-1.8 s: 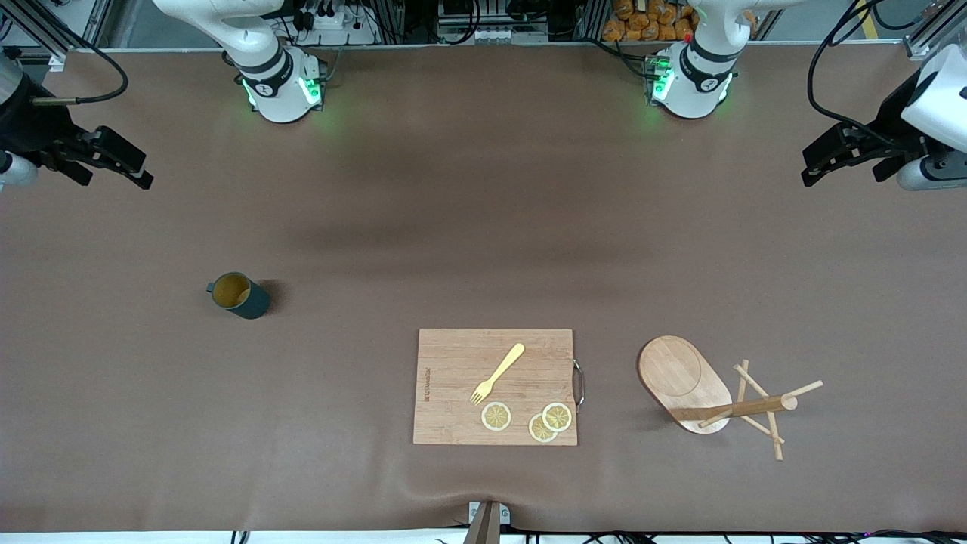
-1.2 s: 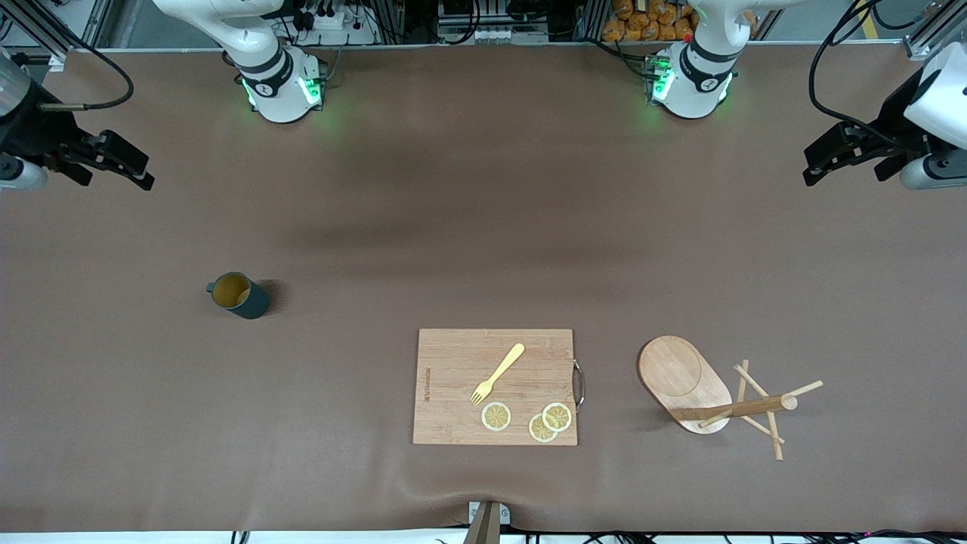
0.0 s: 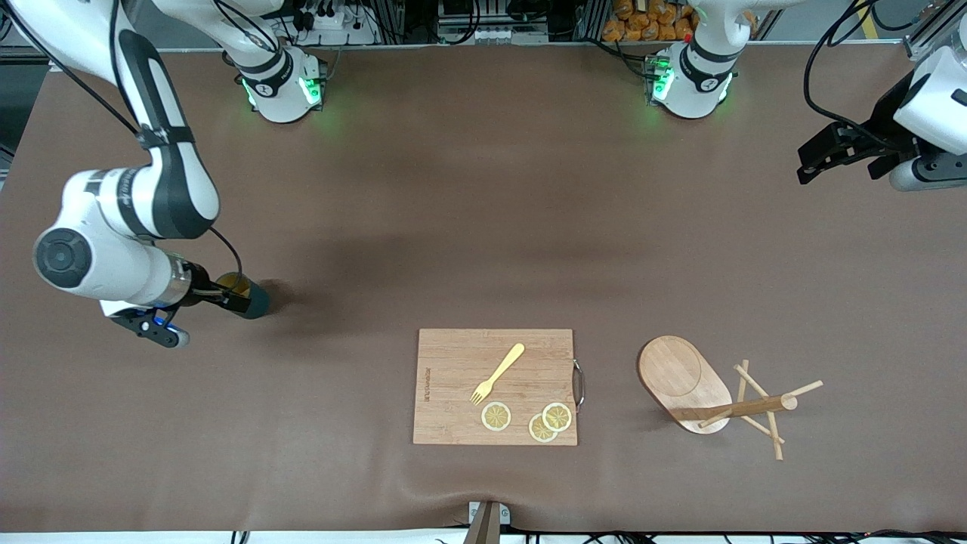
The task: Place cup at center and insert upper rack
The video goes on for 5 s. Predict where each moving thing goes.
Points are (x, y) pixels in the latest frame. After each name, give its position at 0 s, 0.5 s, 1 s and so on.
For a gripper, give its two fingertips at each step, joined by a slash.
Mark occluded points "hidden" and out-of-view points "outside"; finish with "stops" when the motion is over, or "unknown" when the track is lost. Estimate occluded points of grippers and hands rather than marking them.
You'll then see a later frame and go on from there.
dark teal mug: (240, 295) (240, 295) (240, 295) (241, 295) (281, 286) (355, 267) (406, 247) (456, 227) (487, 215) stops
robot's left gripper: (802, 179)/(867, 174) (794, 180)/(859, 176) (789, 186)/(854, 183) (788, 193)/(852, 190) (781, 197)/(846, 195) (782, 198)/(846, 195) (773, 208)/(837, 207) (767, 211)/(830, 210) (762, 210)/(825, 210) (761, 211)/(824, 210) (754, 213)/(817, 212)
robot's right gripper: (206, 284)/(245, 302) (218, 289)/(254, 307) (235, 296)/(254, 307) (244, 302)/(245, 303) (265, 299)/(266, 300) (368, 276)/(369, 277) (449, 234)/(450, 236) (479, 224)/(479, 225) (492, 223)/(493, 225) (499, 205)/(509, 227) (484, 206)/(504, 240)

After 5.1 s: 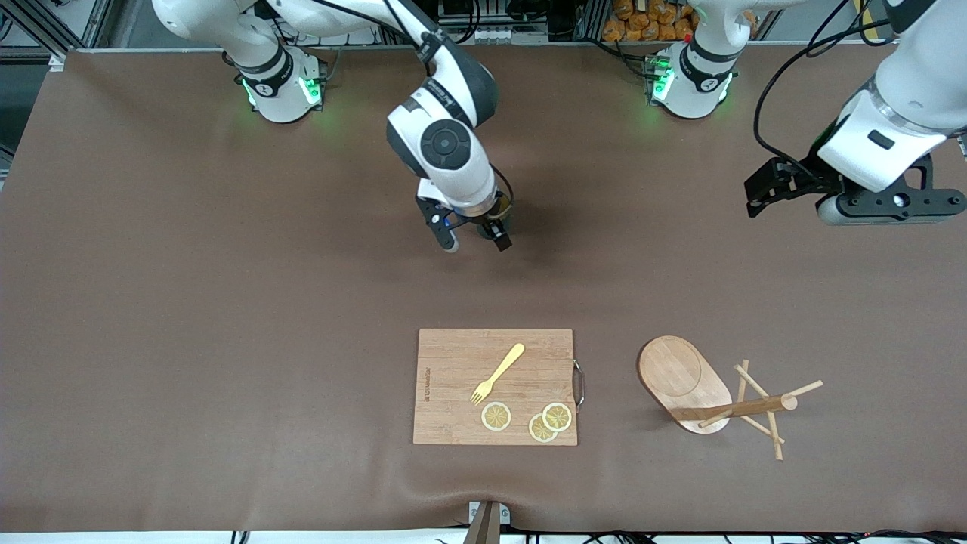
robot's left gripper: (750, 212)/(813, 211) (705, 204)/(765, 195) (642, 193)/(698, 177) (550, 197)/(598, 172) (468, 169)/(510, 146) (431, 181)/(467, 159) (433, 178)/(463, 155) (453, 189)/(478, 163) (459, 199)/(481, 174) (463, 205)/(480, 184) (468, 211)/(482, 195)
robot's right gripper: (480, 207)/(501, 241) (431, 231)/(462, 261) (277, 251)/(319, 270) (158, 221)/(208, 228) (122, 191)/(177, 189) (124, 179)/(178, 178) (116, 178)/(171, 179) (94, 180)/(147, 185) (88, 188)/(141, 193) (82, 190)/(136, 195) (77, 189)/(130, 196)

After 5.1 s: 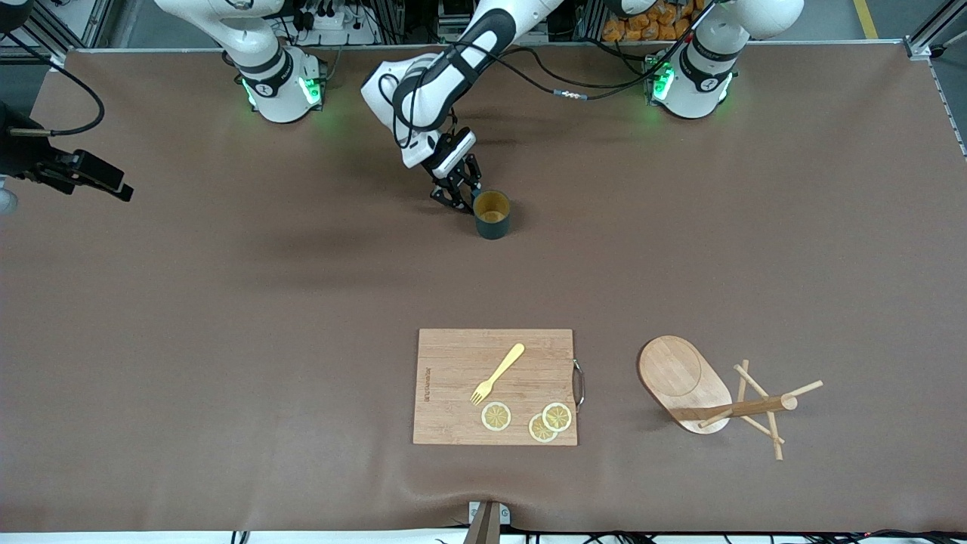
dark teal mug: (491, 213) (491, 213) (489, 216) (485, 226) (498, 236) (558, 283) (632, 325) (671, 342) (696, 349) (710, 355) (714, 363)
robot's left gripper: (469, 210)/(481, 196) (471, 210)/(480, 200) (471, 209)/(476, 203) (463, 217)/(469, 211) (469, 223)/(475, 215) (531, 262)/(537, 252) (615, 312)/(617, 301) (671, 331)/(671, 319) (696, 340)/(696, 329) (723, 337)/(723, 326) (735, 346)/(734, 335)

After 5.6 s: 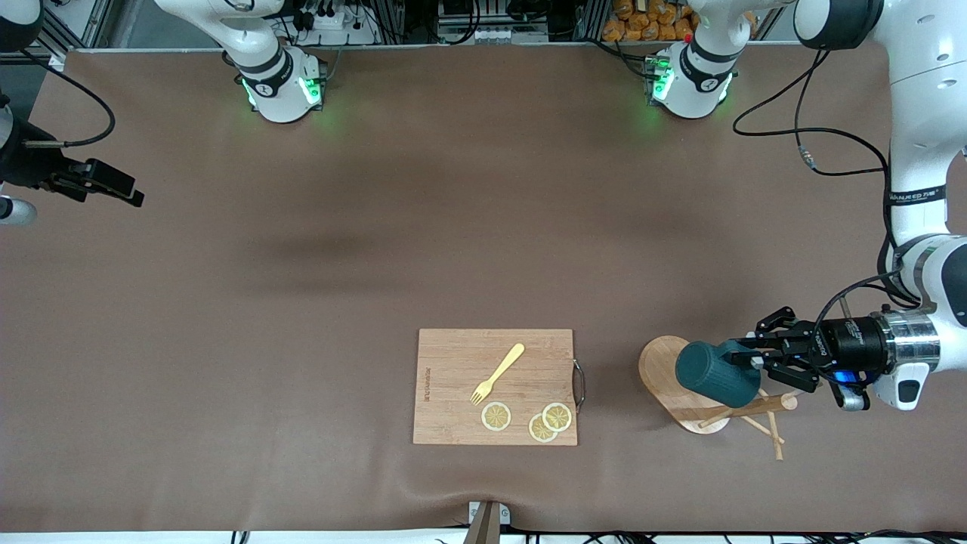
robot's left gripper: (733, 358)/(730, 347) (735, 360)/(732, 349) (742, 357)/(738, 346) (742, 357)/(739, 347) (746, 358)/(742, 348) (746, 358)/(742, 348) (747, 358)/(743, 349) (750, 359)/(746, 349) (759, 370)/(745, 334) (805, 355)/(782, 309) (832, 289)/(819, 250)

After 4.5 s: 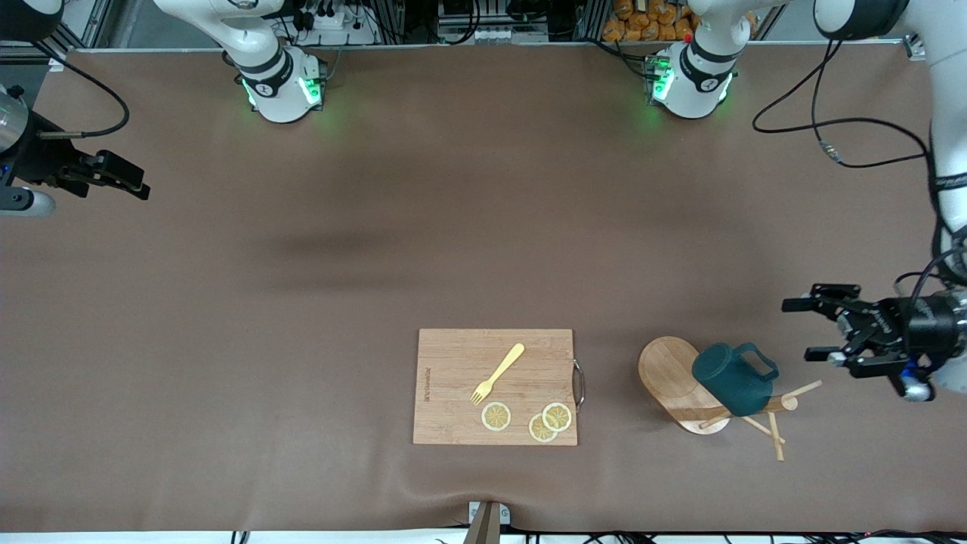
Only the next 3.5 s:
robot's left gripper: (807, 353)/(785, 307) (832, 284)/(820, 246) (768, 218)/(802, 194) (766, 217)/(818, 204) (790, 221)/(850, 216) (796, 221)/(860, 215) (805, 207)/(867, 199) (806, 186)/(868, 178)

